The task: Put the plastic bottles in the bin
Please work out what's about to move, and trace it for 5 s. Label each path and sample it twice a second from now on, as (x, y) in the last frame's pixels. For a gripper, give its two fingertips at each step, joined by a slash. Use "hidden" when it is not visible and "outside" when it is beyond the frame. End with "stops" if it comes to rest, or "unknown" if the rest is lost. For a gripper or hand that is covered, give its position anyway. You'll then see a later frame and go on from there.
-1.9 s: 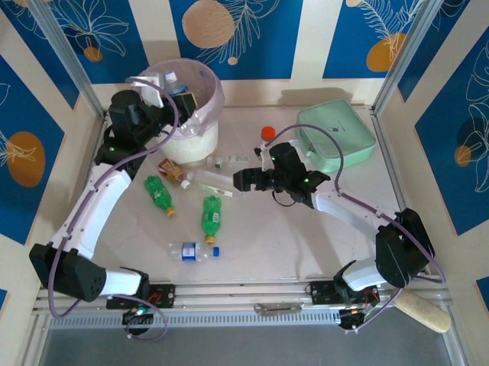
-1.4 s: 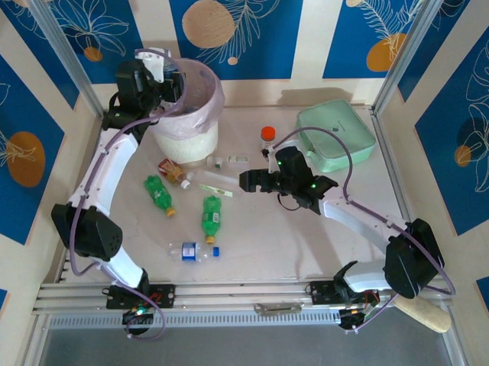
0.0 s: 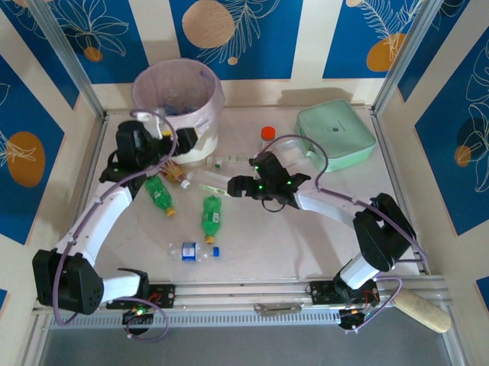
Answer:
green bottle with yellow cap: (212, 218) (212, 218) (212, 218) (216, 208) (230, 188) (246, 186) (251, 187) (251, 184) (247, 183) (242, 182) (219, 146)
robot's left gripper: (171, 133)/(193, 130) (171, 188)/(190, 179) (168, 194)/(187, 184) (171, 192)/(189, 183) (203, 177)/(219, 174) (230, 177)/(244, 178) (236, 182)/(248, 184) (242, 189)/(254, 192) (247, 186)/(256, 189) (244, 185)/(252, 186) (217, 156)/(226, 157)
robot's right gripper: (232, 188)/(254, 190) (205, 201)/(227, 203) (203, 206)/(223, 208) (208, 201)/(222, 204) (226, 170)/(239, 174) (243, 169)/(255, 174) (249, 168)/(261, 172) (248, 166)/(260, 171) (244, 168)/(256, 172) (242, 167)/(259, 173) (260, 159)/(278, 168)

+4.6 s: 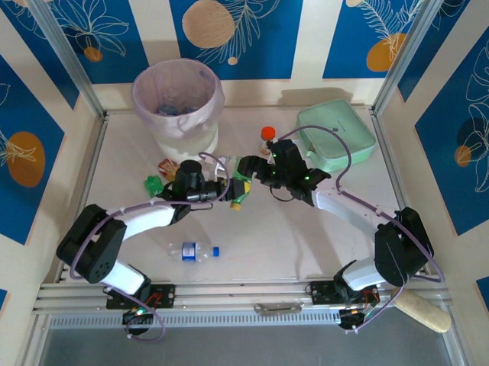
green bottle with yellow cap: (241, 182) (214, 137) (186, 92) (176, 84) (179, 110) stops
robot's left gripper: (240, 184)/(248, 185) (215, 143)/(224, 144) (178, 79)/(192, 81) (172, 89)/(186, 89) (165, 93)/(189, 91) (167, 142)/(186, 137) (167, 188)/(183, 178) (168, 186)/(183, 174) (169, 186)/(183, 174) (170, 187)/(184, 174) (181, 174)/(195, 164)
robot's right gripper: (242, 166)/(260, 172) (261, 162)/(279, 171) (266, 166)/(284, 175) (276, 169)/(294, 179) (264, 173)/(284, 181) (222, 176)/(243, 177) (209, 183)/(228, 171) (212, 193)/(227, 177) (214, 203)/(224, 189) (218, 203)/(226, 193) (217, 192)/(227, 184)

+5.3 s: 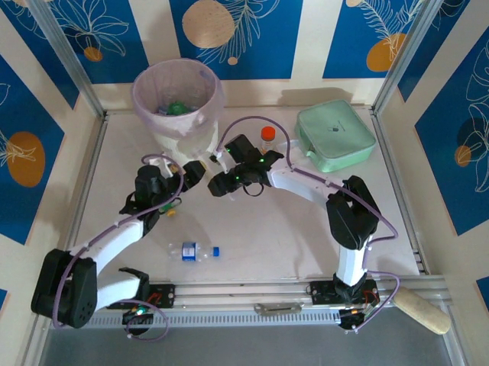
tall clear bottle with cream label: (217, 175) (213, 176) (212, 157) (210, 138) (209, 119) (186, 81) (176, 76) (177, 93) (179, 101) stops
robot's left gripper: (191, 175)/(204, 165) (196, 172)/(207, 164) (200, 169)/(207, 162) (194, 166)/(203, 160) (199, 105)/(211, 105) (179, 55)/(194, 57) (162, 51)/(180, 56) (162, 70)/(189, 81) (161, 69)/(191, 74) (173, 119)/(196, 117) (169, 172)/(190, 167)
robot's right gripper: (213, 190)/(222, 183) (207, 193)/(216, 186) (206, 193)/(218, 185) (219, 185)/(235, 177) (231, 175)/(251, 171) (240, 178)/(261, 174) (245, 179)/(266, 176) (246, 179)/(267, 176) (243, 178)/(265, 174) (236, 164)/(258, 158) (224, 150)/(245, 144)

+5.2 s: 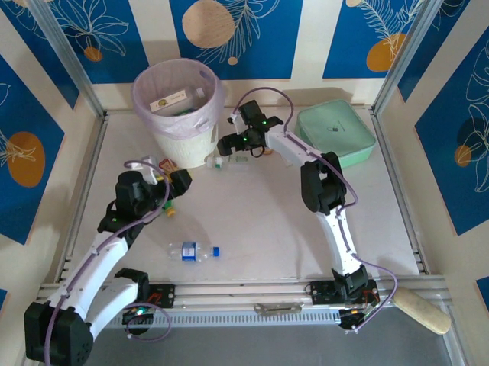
small clear bottle with green neck band: (231, 162) (231, 166) (231, 167) (231, 167) (227, 166) (222, 165) (214, 169) (210, 162) (209, 146) (205, 122) (194, 90)
robot's left gripper: (168, 178)/(188, 172) (170, 188)/(189, 179) (171, 186)/(189, 177) (172, 186)/(189, 176) (186, 181)/(200, 170) (202, 172)/(216, 161) (203, 170)/(215, 161) (207, 166)/(215, 160) (207, 165)/(214, 159) (202, 112)/(213, 110) (175, 61)/(189, 61)
robot's right gripper: (223, 151)/(243, 144) (219, 168)/(239, 158) (224, 184)/(241, 172) (229, 184)/(240, 176) (231, 180)/(243, 173) (220, 189)/(231, 181) (212, 193)/(223, 184) (210, 193)/(221, 184) (209, 196)/(226, 183) (236, 182)/(255, 173) (244, 181)/(265, 173)

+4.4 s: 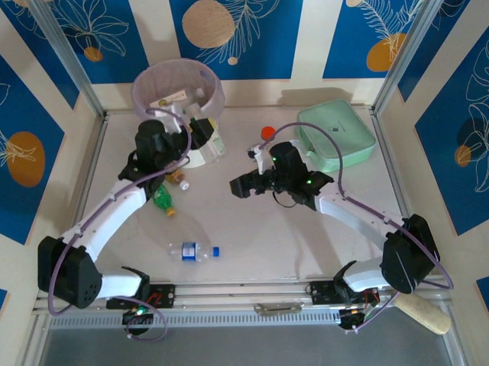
small clear bottle with green neck band: (208, 134) (195, 89) (186, 92) (181, 96) stops
clear bottle with blue cap and label: (193, 252) (193, 252) (193, 252) (193, 252) (193, 252) (193, 252) (193, 252) (193, 252) (204, 248) (212, 245) (212, 245)
robot's left gripper: (201, 124)/(211, 121) (181, 66)/(195, 66) (172, 65)/(186, 64) (171, 80)/(195, 77) (154, 83)/(180, 81) (164, 175)/(185, 169) (162, 229)/(184, 217) (165, 255)/(188, 240) (184, 244)/(205, 230) (188, 226)/(208, 211) (174, 209)/(191, 191)
robot's right gripper: (231, 184)/(250, 174) (242, 181)/(263, 173) (251, 181)/(273, 175) (252, 182)/(274, 176) (249, 185)/(271, 179) (241, 182)/(263, 178) (231, 181)/(253, 176) (231, 183)/(254, 178) (228, 199)/(250, 192) (217, 234)/(237, 221) (216, 260)/(233, 243)

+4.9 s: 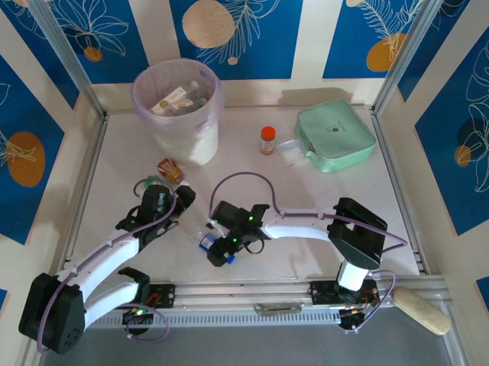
clear bottle with blue cap and label: (212, 245) (212, 244) (215, 233) (219, 185) (218, 178) (216, 178) (209, 168) (201, 108) (177, 81) (178, 86) (194, 91)
robot's left gripper: (173, 211)/(190, 193) (177, 204)/(193, 187) (181, 202)/(196, 186) (192, 177)/(202, 162) (207, 170)/(215, 158) (217, 167)/(222, 160) (207, 155)/(215, 149) (200, 82)/(210, 79) (168, 68)/(179, 61) (165, 75)/(182, 63) (148, 76)/(171, 67)
robot's right gripper: (216, 257)/(234, 240) (212, 255)/(226, 241) (216, 243)/(226, 232) (215, 198)/(225, 191) (212, 188)/(221, 183) (212, 188)/(220, 184) (215, 187)/(228, 179) (232, 183)/(248, 177) (243, 183)/(263, 177) (247, 183)/(267, 179) (246, 183)/(267, 180)

